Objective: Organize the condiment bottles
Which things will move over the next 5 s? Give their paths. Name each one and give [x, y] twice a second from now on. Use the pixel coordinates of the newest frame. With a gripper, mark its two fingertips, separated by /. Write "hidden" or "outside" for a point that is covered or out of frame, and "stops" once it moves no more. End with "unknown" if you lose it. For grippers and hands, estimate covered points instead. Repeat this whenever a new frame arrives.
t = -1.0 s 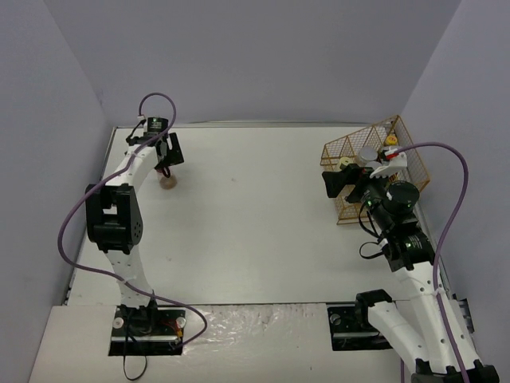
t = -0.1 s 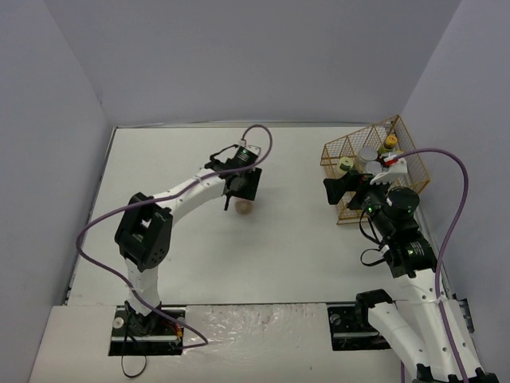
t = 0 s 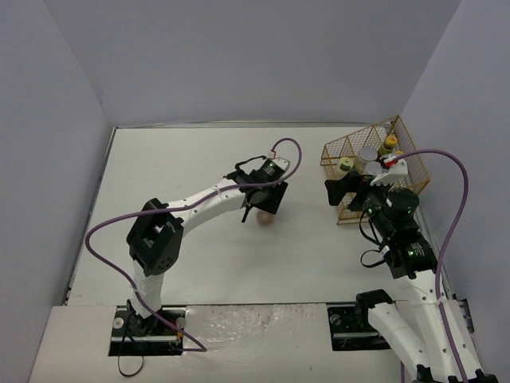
pink-capped spice jar: [265, 211] [271, 215] [271, 215] [271, 215] [272, 215] [274, 213] hidden hidden [349, 194] stops
robot's left gripper: [263, 203]/[274, 208] [264, 206]/[287, 216] [241, 170]/[269, 174] [162, 187]/[190, 183] [134, 207]/[164, 201] [136, 208]/[166, 202] stops
robot's right gripper: [326, 182]/[353, 182] [327, 186]/[354, 186] [317, 188]/[344, 186] [275, 204]/[300, 195] [260, 214]/[283, 204] [263, 214]/[274, 210] [307, 176]/[321, 176] [351, 170]/[364, 173] [342, 181]/[360, 185] [336, 176]/[364, 182] [362, 166]/[395, 173]

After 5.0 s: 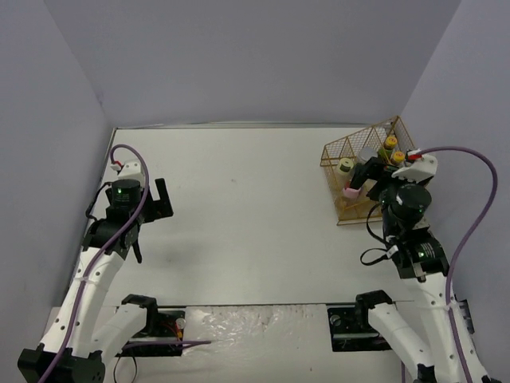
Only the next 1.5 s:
robot's left gripper: [139, 207]/[169, 202] [133, 208]/[164, 203] [130, 216]/[161, 211] [129, 216]/[160, 211]
robot's right gripper: [357, 164]/[389, 171] [378, 200]/[412, 205] [378, 212]/[413, 217] [382, 213]/[417, 219]

